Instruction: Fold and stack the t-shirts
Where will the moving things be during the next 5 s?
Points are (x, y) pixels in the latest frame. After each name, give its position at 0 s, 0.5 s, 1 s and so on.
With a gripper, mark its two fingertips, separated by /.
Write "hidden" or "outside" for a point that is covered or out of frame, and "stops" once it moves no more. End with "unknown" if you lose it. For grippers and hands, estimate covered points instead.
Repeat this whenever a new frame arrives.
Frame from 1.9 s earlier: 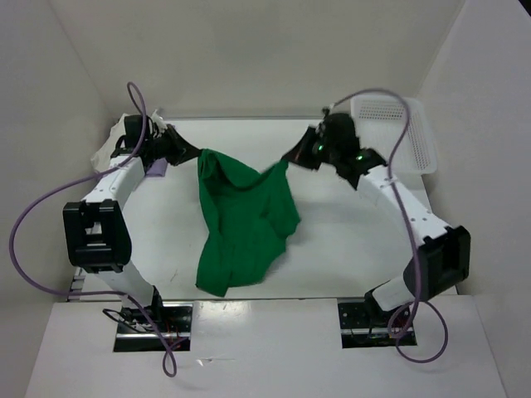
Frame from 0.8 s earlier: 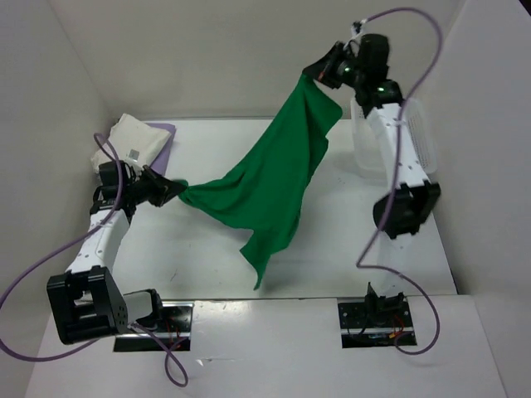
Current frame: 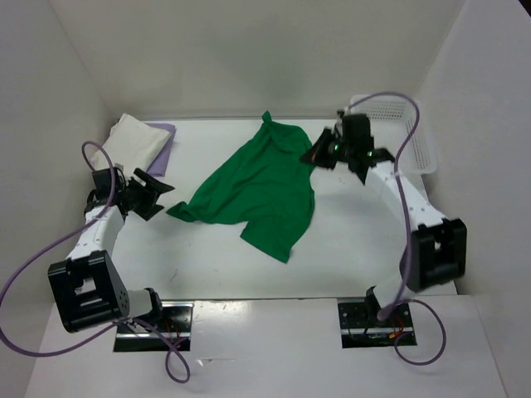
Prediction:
green t-shirt: (259, 189) (259, 189) (259, 189) (259, 189) (259, 187) (259, 166) (276, 129) (284, 149) (265, 114) (263, 95) (257, 172)
robot's left gripper: (163, 205)/(173, 188) (168, 216)/(173, 196) (172, 217)/(175, 198) (173, 216)/(174, 202) (172, 209)/(172, 209) (181, 156)/(181, 156) (101, 45)/(101, 45) (140, 104)/(140, 104) (136, 71)/(136, 71) (143, 114)/(143, 114) (162, 210)/(162, 210)
robot's right gripper: (300, 159)/(300, 159) (289, 257)/(301, 262) (284, 254)/(292, 258) (282, 256)/(287, 258) (282, 257)/(283, 257) (285, 189)/(285, 189) (411, 30)/(411, 30) (338, 51)/(338, 51) (342, 26)/(342, 26) (343, 96)/(343, 96) (327, 221)/(327, 221)

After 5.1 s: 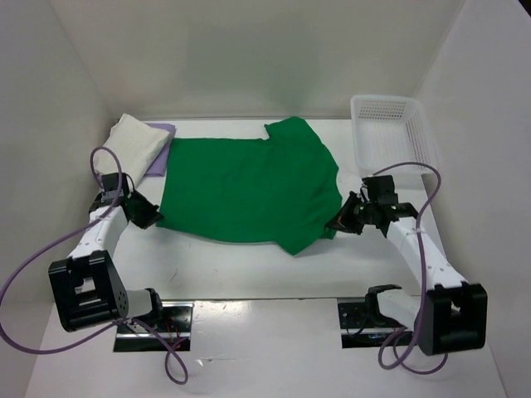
green t-shirt: (256, 187) (257, 182) (257, 179) (257, 176) (257, 173) (258, 179) (260, 190) (262, 200) stops
robot's left gripper: (162, 216)/(162, 216) (162, 202)/(162, 202) (166, 179)/(166, 179) (165, 185)/(169, 179) (159, 204)/(164, 195) (168, 208)/(168, 208) (166, 222)/(166, 222) (161, 248)/(171, 228) (189, 209)/(189, 209) (208, 219)/(208, 219) (200, 221)/(200, 221)
robot's right gripper: (327, 225)/(327, 225) (328, 213)/(328, 213) (324, 163)/(324, 163) (320, 156)/(322, 158) (331, 183)/(331, 183) (334, 210)/(341, 215) (343, 222)/(343, 222) (343, 222)/(352, 232) (320, 219)/(320, 219) (307, 223)/(307, 223) (294, 188)/(294, 188)

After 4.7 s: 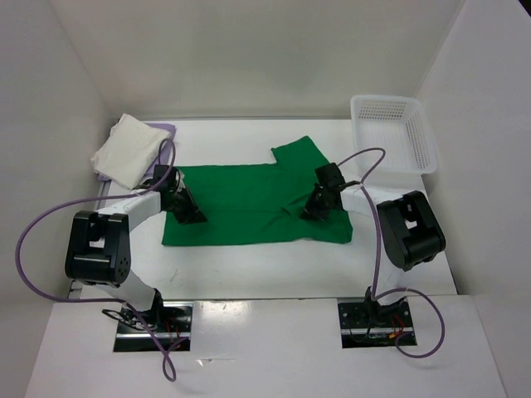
green t-shirt: (261, 201) (261, 201) (261, 201) (261, 201) (260, 202) (259, 214) stops
robot's left gripper: (206, 219)/(206, 219) (196, 220)/(196, 220) (206, 221)/(206, 221) (200, 224)/(200, 224) (208, 223)/(208, 223) (200, 244)/(200, 244) (177, 186)/(180, 183) (165, 181)/(172, 174) (168, 179)/(173, 175) (170, 177)/(170, 177) (171, 181)/(171, 181)
robot's right gripper: (302, 216)/(302, 216) (290, 173)/(290, 173) (301, 209)/(301, 209) (289, 175)/(289, 175) (303, 219)/(303, 219) (311, 251)/(311, 251) (300, 197)/(300, 197) (295, 197)/(295, 197) (293, 198)/(293, 198) (291, 159)/(301, 164) (298, 143)/(311, 145)

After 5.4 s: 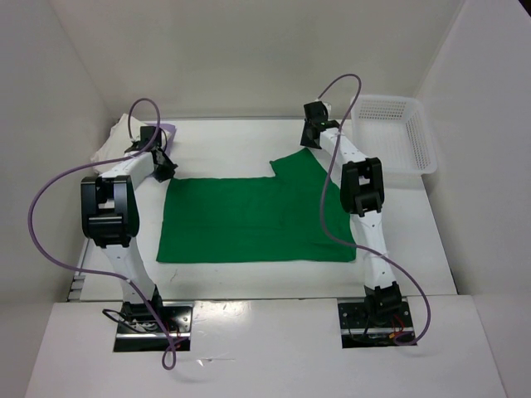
green t-shirt: (261, 216) (261, 216) (261, 216) (258, 219) (258, 228) (257, 231) (257, 231) (257, 231) (248, 227) (218, 193) (214, 192)
robot's left gripper: (171, 176)/(171, 176) (173, 178)/(173, 178) (175, 177)/(175, 177) (164, 184)/(164, 184) (160, 197)/(160, 197) (157, 205)/(157, 205) (165, 198)/(167, 196) (192, 219)/(194, 217) (183, 213)/(184, 212) (191, 222)/(193, 220) (187, 202)/(187, 202)
robot's right gripper: (305, 145)/(312, 146) (303, 146)/(309, 148) (307, 149)/(307, 149) (329, 173)/(329, 173) (343, 201)/(343, 201) (343, 222)/(345, 223) (318, 231)/(318, 231) (322, 214)/(322, 214) (295, 211)/(295, 211) (251, 144)/(256, 146) (227, 211)/(230, 212)

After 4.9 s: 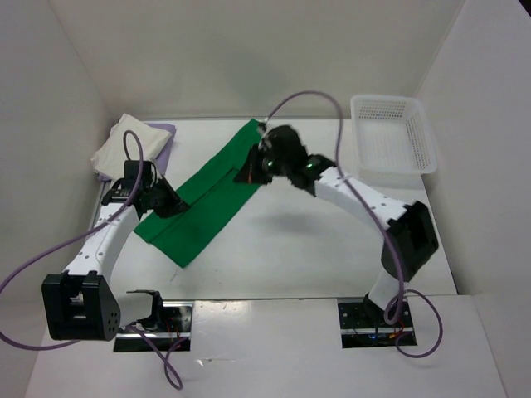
green t-shirt: (214, 192) (214, 192) (234, 201) (248, 213) (251, 217) (251, 217) (256, 206) (261, 194) stops
robot's left gripper: (188, 207)/(188, 207) (188, 201)/(188, 201) (194, 203)/(194, 203) (206, 245)/(218, 239) (209, 220)/(221, 213) (212, 218)/(223, 212) (212, 217)/(223, 211) (210, 240)/(222, 234) (217, 254)/(229, 247) (222, 259)/(232, 254) (228, 266)/(235, 263)
robot's right gripper: (234, 181)/(234, 181) (218, 233)/(228, 235) (237, 234)/(237, 234) (276, 246)/(288, 250) (281, 230)/(287, 233) (294, 171)/(301, 176) (284, 150)/(284, 150) (288, 131)/(296, 137) (288, 109)/(299, 114) (303, 235)/(308, 239) (296, 253)/(303, 257)

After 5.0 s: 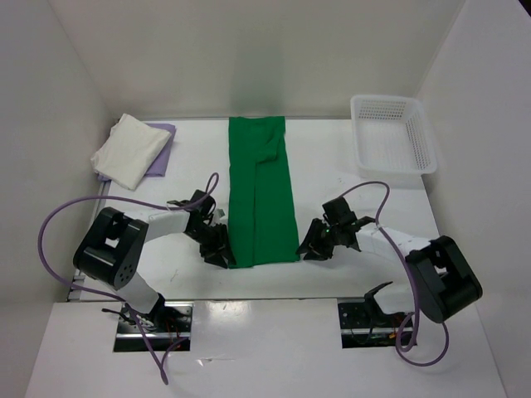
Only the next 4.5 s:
green t-shirt: (261, 194) (261, 196) (262, 194) (262, 182) (261, 177) (261, 177) (261, 177) (261, 177) (261, 181) (261, 210)
robot's left gripper: (228, 266)/(235, 263) (232, 266)/(232, 266) (226, 256)/(226, 256) (233, 190)/(233, 190) (225, 179)/(232, 174) (236, 217)/(243, 213) (231, 224)/(241, 218) (226, 227)/(235, 220) (229, 226)/(229, 226) (222, 223)/(222, 223)
robot's right gripper: (296, 253)/(303, 257) (295, 258)/(295, 258) (298, 251)/(298, 251) (290, 188)/(290, 188) (290, 177)/(296, 180) (271, 196)/(271, 196) (284, 215)/(289, 217) (291, 219)/(300, 224) (293, 225)/(293, 225) (296, 222)/(296, 222)

